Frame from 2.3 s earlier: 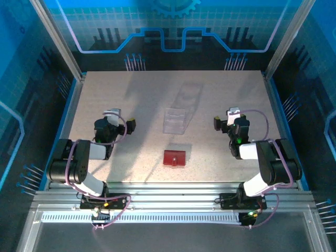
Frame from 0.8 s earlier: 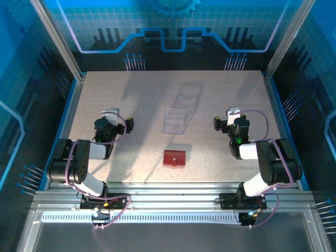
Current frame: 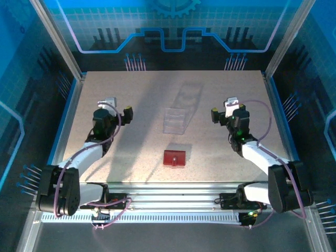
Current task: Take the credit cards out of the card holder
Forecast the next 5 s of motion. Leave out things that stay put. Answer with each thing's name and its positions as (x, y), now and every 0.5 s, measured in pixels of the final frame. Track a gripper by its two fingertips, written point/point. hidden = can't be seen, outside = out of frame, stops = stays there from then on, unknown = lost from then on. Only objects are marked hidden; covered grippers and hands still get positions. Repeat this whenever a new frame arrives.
red card holder: (174, 158) (174, 158) (174, 158) (174, 158) (174, 158) (174, 158) (172, 157) (171, 156) (170, 156) (169, 155) (167, 154)
robot's left gripper: (110, 108)/(128, 108) (131, 111)/(147, 110) (142, 115)/(155, 113) (166, 132)/(170, 132) (174, 142)/(174, 142) (174, 146)/(174, 146) (169, 154)/(169, 154) (166, 152)/(169, 151) (163, 151)/(168, 150) (160, 151)/(164, 150) (161, 151)/(164, 149)
robot's right gripper: (216, 109)/(235, 106) (196, 119)/(211, 113) (178, 147)/(187, 136) (179, 169)/(183, 168) (177, 171)/(178, 171) (181, 169)/(182, 169) (181, 163)/(181, 163) (183, 157)/(186, 158) (177, 161)/(183, 163) (178, 161)/(181, 162) (175, 154)/(178, 156)

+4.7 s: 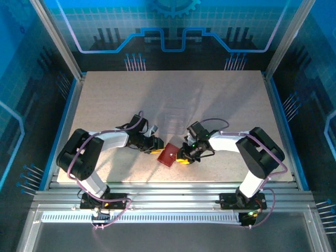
robot's left gripper: (160, 150)/(164, 149) (160, 151)/(164, 149) (159, 153)/(163, 151) (165, 143)/(165, 142) (163, 146)/(163, 146) stops
robot's right gripper: (177, 160)/(180, 162) (175, 152)/(177, 153) (173, 150)/(176, 151) (178, 143)/(181, 141) (172, 147)/(173, 144) (169, 152)/(170, 148) (168, 155)/(168, 151) (168, 152)/(168, 152) (168, 152)/(168, 152) (171, 151)/(171, 151) (173, 152)/(173, 152)

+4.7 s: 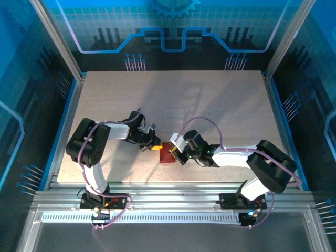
robot's right gripper: (173, 151)/(173, 151) (168, 150)/(169, 147) (170, 149)/(169, 144) (170, 154)/(169, 147) (170, 152)/(168, 146) (172, 150)/(171, 143) (171, 151)/(170, 144) (170, 154)/(169, 147) (171, 155)/(170, 148) (171, 154)/(169, 146) (170, 152)/(170, 151)

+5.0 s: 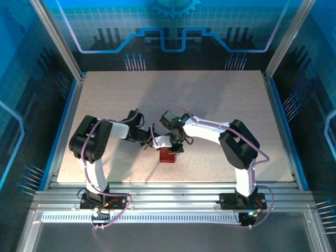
robot's left gripper: (163, 144)/(163, 144) (162, 145)/(162, 145) (161, 145)/(161, 145) (161, 145)/(161, 145) (164, 137)/(164, 136) (154, 142)/(154, 141) (153, 142)/(153, 141) (156, 143)/(158, 143) (156, 148)/(164, 145) (158, 149)/(169, 146) (159, 149)/(168, 145)
robot's right gripper: (170, 152)/(170, 151) (170, 151)/(170, 151) (172, 150)/(172, 150) (173, 150)/(176, 149) (180, 148)/(187, 148) (165, 150)/(178, 147) (170, 152)/(180, 149) (180, 152)/(184, 151) (183, 154)/(183, 154) (178, 149)/(178, 149) (175, 145)/(175, 145)

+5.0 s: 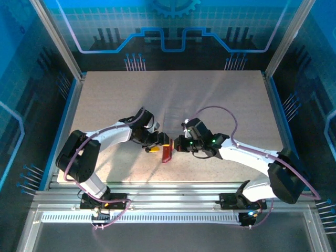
red card holder: (167, 151) (164, 149) (164, 148) (169, 148) (173, 149) (173, 149) stops
robot's left gripper: (159, 149)/(168, 145) (157, 149)/(165, 143) (156, 147)/(162, 142) (176, 143)/(178, 142) (180, 148)/(181, 148) (179, 146)/(180, 145) (164, 144)/(164, 143) (160, 150)/(160, 150) (159, 149)/(159, 149) (168, 147)/(168, 147) (168, 150)/(168, 150)
robot's right gripper: (175, 145)/(175, 145) (168, 141)/(168, 141) (176, 143)/(176, 143) (192, 144)/(192, 144) (193, 141)/(198, 142) (182, 147)/(183, 147) (180, 148)/(181, 148) (180, 148)/(180, 148) (182, 151)/(182, 151) (183, 151)/(183, 151) (179, 148)/(180, 148)

